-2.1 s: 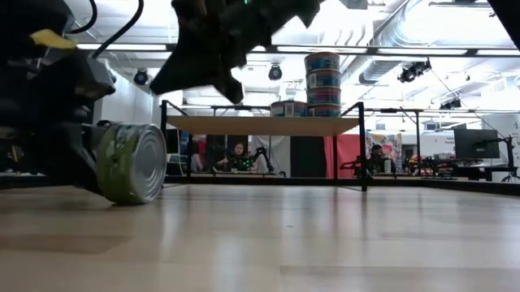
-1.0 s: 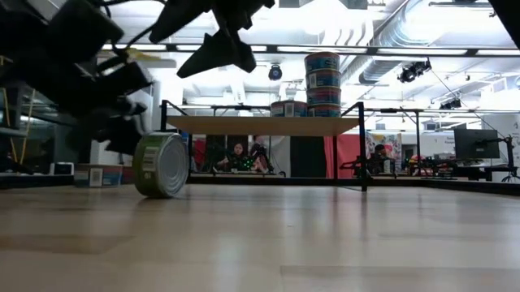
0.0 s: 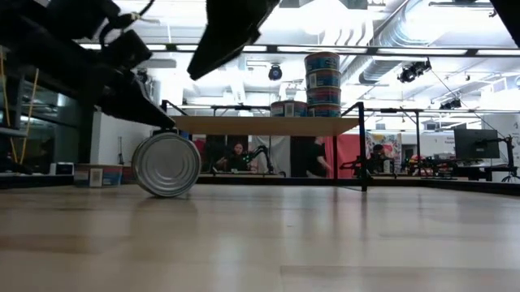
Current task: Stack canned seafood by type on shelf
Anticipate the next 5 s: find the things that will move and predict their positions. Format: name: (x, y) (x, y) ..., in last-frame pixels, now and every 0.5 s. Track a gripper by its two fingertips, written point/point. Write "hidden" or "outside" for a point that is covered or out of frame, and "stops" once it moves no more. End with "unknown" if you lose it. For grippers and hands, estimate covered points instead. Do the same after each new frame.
green seafood can: (167, 165) (167, 165) (171, 157) (196, 113) (221, 69) (243, 64) (251, 96) (252, 109) stops
robot's left gripper: (173, 125)/(173, 125) (139, 47)/(139, 47) outside outside outside outside outside outside outside outside (98, 78)/(98, 78)
robot's right gripper: (193, 73)/(195, 78) (176, 112)/(179, 116) (165, 131)/(166, 132) (175, 161)/(176, 159) (186, 66)/(189, 71) (243, 59)/(247, 58) (245, 95)/(247, 89) (245, 106)/(249, 98) (246, 89)/(250, 85) (268, 59)/(269, 59) (301, 61)/(301, 61)

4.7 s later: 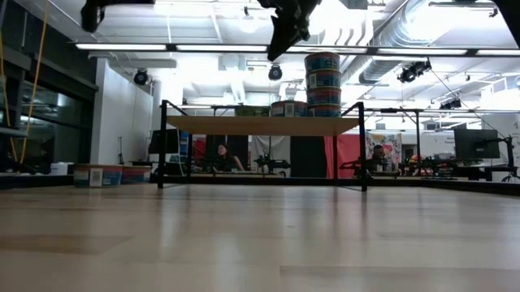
blue and pink seafood can: (97, 176) (97, 176) (99, 176) (105, 176) (110, 178) (178, 182) (260, 184) (259, 183) (252, 175) (245, 167) (241, 166)
robot's left gripper: (155, 3)/(155, 3) (94, 117)/(94, 117) (94, 163)/(94, 163) (103, 164)/(103, 164) (94, 173)/(94, 173) (168, 178)/(168, 178) (246, 132)/(246, 132) (235, 155)/(235, 155) (225, 170)/(225, 170) (187, 196)/(187, 196) (149, 139)/(149, 139)
robot's right gripper: (271, 60)/(271, 60) (334, 64)/(334, 64) (342, 41)/(342, 41) (341, 37)/(341, 37) (341, 36)/(341, 36) (342, 40)/(342, 40) (352, 152)/(352, 152) (317, 185)/(317, 185) (291, 166)/(291, 166) (245, 93)/(245, 93) (236, 57)/(244, 66)

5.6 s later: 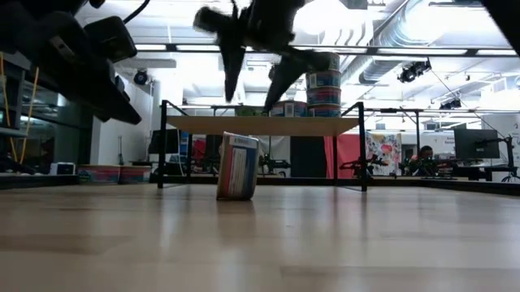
blue and pink seafood can: (238, 166) (236, 166) (235, 166) (228, 166) (223, 166) (233, 154) (248, 133) (264, 112) (288, 87) (307, 67) (284, 74)
robot's left gripper: (138, 120)/(138, 120) (132, 123)/(132, 123) (131, 123)/(131, 123) (131, 123)/(131, 123) (131, 124)/(131, 124) (129, 124)/(129, 124) (129, 124)/(129, 124) (130, 124)/(130, 124) (134, 121)/(134, 121) (153, 114)/(153, 114) (164, 104)/(164, 104)
robot's right gripper: (231, 100)/(266, 109) (217, 129)/(253, 135) (222, 136)/(259, 141) (203, 132)/(237, 137) (222, 113)/(259, 119) (210, 128)/(248, 134) (211, 150)/(249, 155) (229, 123)/(252, 126) (311, 71)/(326, 72) (302, 51)/(312, 66) (284, 65)/(290, 79)

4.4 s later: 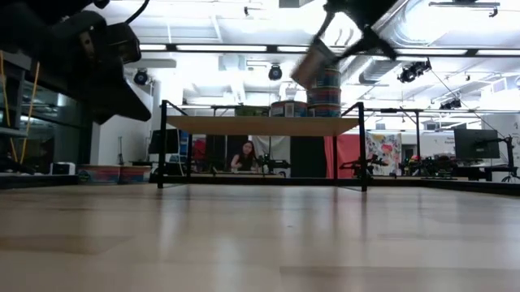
blue and pink seafood can: (313, 65) (284, 73) (287, 78) (291, 83) (292, 87) (288, 88) (284, 89) (284, 89) (290, 88) (293, 85) (292, 84)
robot's left gripper: (149, 117)/(149, 117) (164, 105)/(164, 105) (162, 104)/(162, 104) stops
robot's right gripper: (311, 54)/(324, 67) (285, 63)/(291, 78) (288, 67)/(294, 82) (294, 77)/(300, 91) (291, 78)/(296, 93) (287, 81)/(292, 96) (284, 82)/(289, 97) (284, 82)/(289, 97) (284, 78)/(292, 102) (281, 76)/(295, 97) (281, 69)/(297, 89)

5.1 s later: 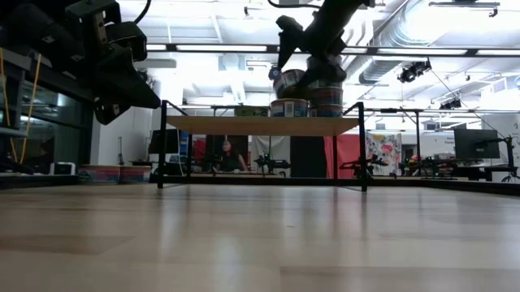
green seafood can: hidden hidden hidden hidden hidden hidden hidden (83, 189) (83, 189) (121, 190) (180, 191)
robot's left gripper: (158, 104)/(158, 104) (158, 104)/(158, 104) (157, 99)/(157, 99) outside outside outside outside (120, 119)/(120, 119) (16, 157)/(16, 157) (41, 189)/(41, 189) (150, 180)/(150, 180)
robot's right gripper: (279, 70)/(295, 90) (267, 70)/(283, 91) (294, 54)/(323, 79) (350, 55)/(367, 71) (371, 95)/(392, 99) (411, 132)/(412, 132) (393, 101)/(393, 101) (339, 74)/(339, 74) (223, 154)/(223, 154) (227, 171)/(227, 171) (279, 182)/(279, 182)

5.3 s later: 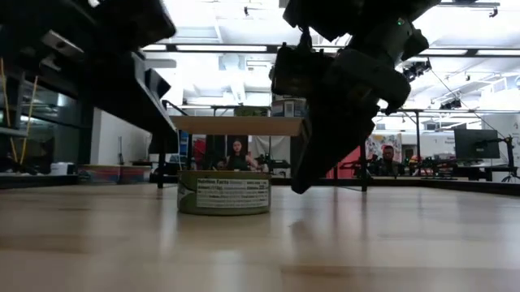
green seafood can: (224, 192) (213, 192) (196, 177) (180, 162) (174, 163) (176, 163) (182, 163) (183, 164) (206, 104) (269, 90) (245, 53)
robot's left gripper: (171, 139)/(171, 139) (178, 168)/(178, 168) (155, 182)/(155, 182) (122, 188)/(122, 188) (70, 136)/(70, 136) (68, 130)/(68, 130) (65, 131)/(65, 131) (72, 121)/(72, 121) (104, 67)/(104, 67) (130, 38)/(130, 38) (137, 40)/(137, 40)
robot's right gripper: (296, 192)/(296, 192) (270, 189)/(270, 189) (230, 151)/(230, 151) (186, 77)/(186, 77) (149, 23)/(164, 46) (158, 96)/(197, 114) (162, 115)/(207, 129) (174, 137)/(220, 150) (212, 86)/(224, 91) (296, 89)/(303, 89) (247, 37)/(252, 50)

